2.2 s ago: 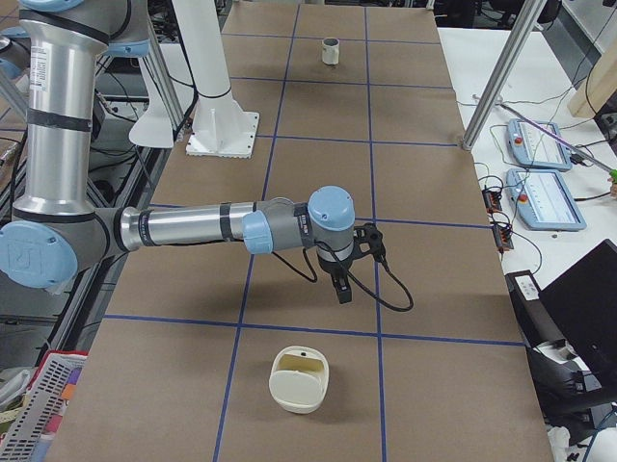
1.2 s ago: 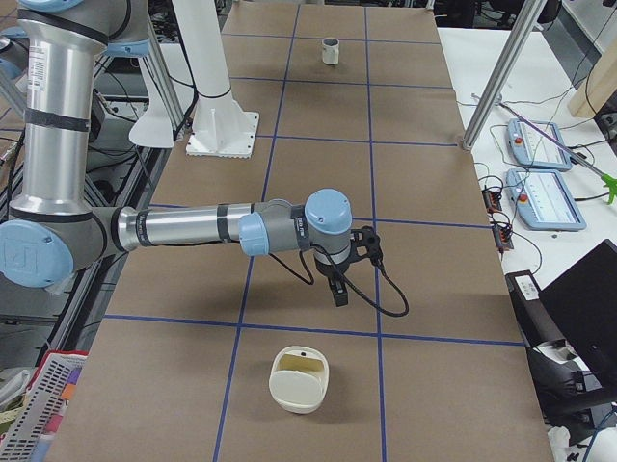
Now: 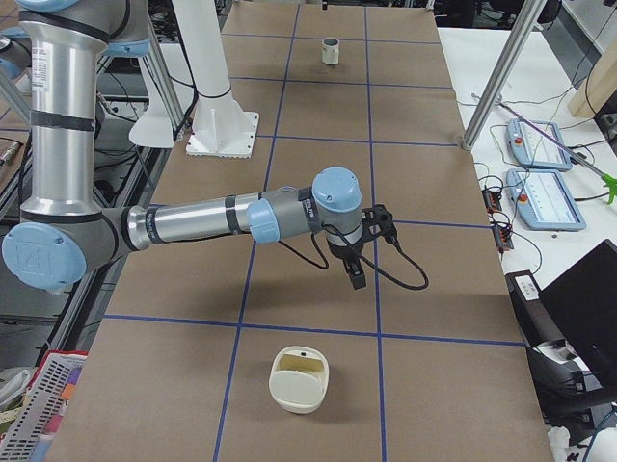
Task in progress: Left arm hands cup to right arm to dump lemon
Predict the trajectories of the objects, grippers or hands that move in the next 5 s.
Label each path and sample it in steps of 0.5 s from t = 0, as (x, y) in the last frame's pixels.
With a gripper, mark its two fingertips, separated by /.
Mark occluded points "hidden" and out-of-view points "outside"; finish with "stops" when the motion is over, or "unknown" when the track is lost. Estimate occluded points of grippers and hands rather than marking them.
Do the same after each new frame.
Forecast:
robot's left gripper: (325, 7)/(323, 14) (325, 8)/(322, 15) (325, 8)/(323, 15) (327, 14)/(323, 22) (326, 21)/(321, 30) (326, 25)/(323, 35) (329, 29)/(324, 38) (332, 34)/(327, 42) (335, 36)/(330, 44) (335, 38)/(331, 46) (334, 43)/(333, 45)
robot's right gripper: (345, 253)/(357, 284) (360, 248)/(374, 279) (360, 250)/(373, 281) (351, 262)/(362, 294) (345, 271)/(354, 304) (344, 274)/(353, 307) (345, 270)/(354, 303) (346, 267)/(356, 299) stops

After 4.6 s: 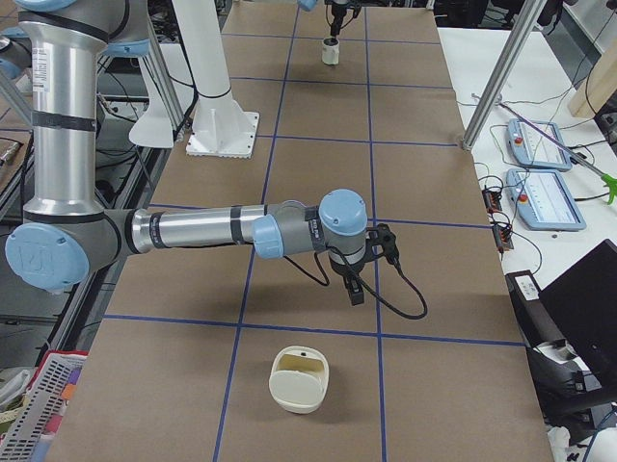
white mug: (331, 51) (331, 51) (332, 51) (342, 57) (351, 66) (360, 75) (358, 84) (351, 92) (345, 101) (342, 104) (339, 105)
robot's left gripper: (335, 39)/(331, 46) (334, 43)/(333, 45) (333, 43)/(333, 43) (344, 39)/(344, 40) (347, 50)/(347, 50) (354, 64)/(355, 64) (361, 75)/(361, 75) (348, 87)/(348, 87) (338, 90)/(339, 91) (332, 93)/(333, 94) (330, 95)/(330, 95)
robot's right gripper: (345, 266)/(355, 298) (344, 264)/(354, 296) (343, 261)/(353, 293) (346, 242)/(358, 272) (355, 183)/(365, 209) (349, 133)/(359, 155) (324, 112)/(334, 130) (322, 105)/(329, 120) (327, 103)/(335, 118) stops

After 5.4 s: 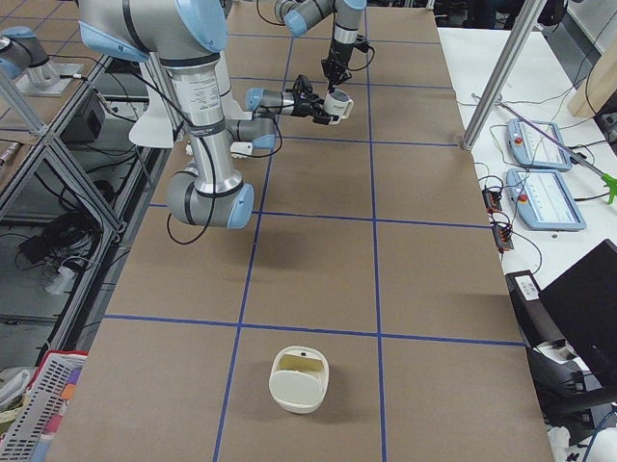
white mug: (337, 106) (336, 109) (335, 113) (330, 146) (322, 208) (315, 260) (310, 290) (306, 312) (304, 319) (302, 326) (298, 334)
robot's left gripper: (329, 95)/(329, 96) (328, 95)/(329, 95) (324, 84)/(332, 89) (322, 71)/(339, 80) (322, 71)/(338, 81) (321, 73)/(338, 82) (321, 73)/(337, 83) (321, 75)/(337, 84) (322, 76)/(339, 85) (324, 74)/(341, 83) (327, 72)/(344, 81)
robot's right gripper: (331, 105)/(338, 119) (333, 106)/(340, 119) (332, 109)/(338, 122) (332, 139)/(338, 156) (330, 177)/(334, 201) (312, 253)/(314, 280) (310, 281)/(309, 305) (312, 294)/(308, 311) (311, 306)/(307, 315) (309, 317)/(305, 319) (308, 327)/(303, 322)

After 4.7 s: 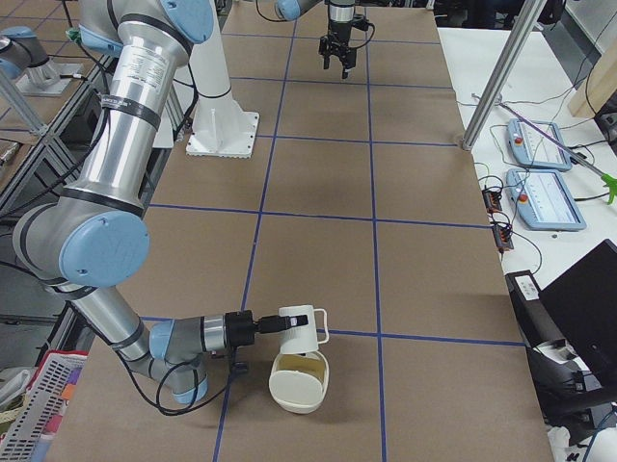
white mug: (301, 329) (296, 337) (296, 337) (296, 337) (315, 305) (328, 266) (341, 224) (350, 172) (346, 144) (343, 120) (340, 120)
robot's left gripper: (326, 73)/(342, 82) (327, 71)/(344, 79) (328, 68)/(345, 76) (330, 68)/(346, 76) (329, 68)/(346, 77) (329, 69)/(346, 78) (327, 73)/(343, 81) (326, 76)/(339, 87) (324, 83)/(336, 94) (329, 89)/(340, 99) (331, 96)/(343, 108)
robot's right gripper: (309, 319)/(305, 319) (306, 331)/(301, 324) (305, 337)/(300, 324) (306, 335)/(301, 321) (325, 300)/(318, 297) (341, 250)/(334, 259) (347, 199)/(345, 221) (349, 152)/(352, 174) (343, 128)/(346, 146) (342, 121)/(345, 136) (339, 119)/(341, 134)

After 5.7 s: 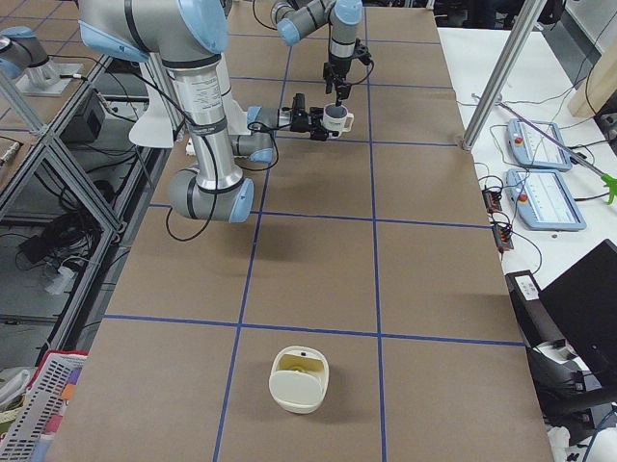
white mug: (335, 119) (335, 119) (334, 118) (334, 118) (334, 118) (333, 118) (330, 105) (327, 88) (327, 71) (334, 59) (339, 49)
robot's left gripper: (327, 97)/(336, 108) (321, 97)/(329, 109) (323, 100)/(330, 110) (324, 104)/(330, 113) (325, 108)/(327, 112) (325, 109)/(326, 110) (326, 105)/(327, 105) (327, 83)/(327, 83) (321, 61)/(321, 62) (332, 46)/(332, 47) (340, 39)/(340, 39)
robot's right gripper: (338, 119)/(339, 134) (338, 118)/(339, 133) (336, 119)/(337, 133) (335, 118)/(337, 133) (335, 118)/(337, 133) (334, 119)/(336, 134) (332, 125)/(333, 141) (334, 126)/(338, 141) (349, 140)/(356, 156) (364, 174)/(376, 193) (368, 218)/(384, 240)

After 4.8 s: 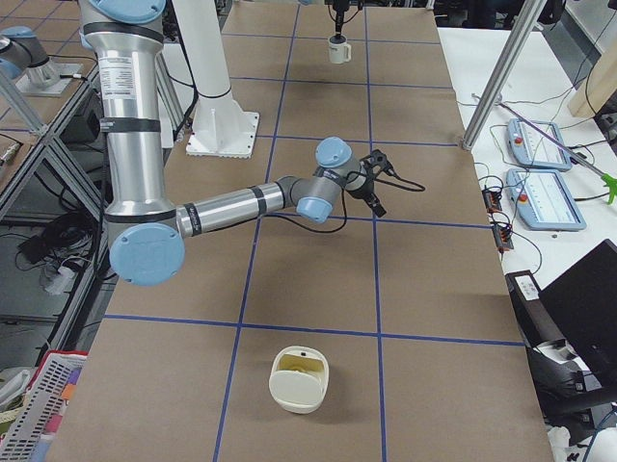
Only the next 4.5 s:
robot's left gripper: (339, 40)/(339, 41) (338, 40)/(338, 40) (338, 41)/(337, 43) (342, 24)/(341, 31) (340, 3)/(338, 11) outside/(333, 6) stops
robot's right gripper: (369, 205)/(385, 225) (359, 235)/(374, 259) (352, 238)/(365, 265) (350, 244)/(361, 272) (343, 256)/(353, 287) (335, 268)/(342, 302) (335, 270)/(341, 303) (333, 275)/(339, 308) (331, 283)/(336, 316) (332, 288)/(338, 321)

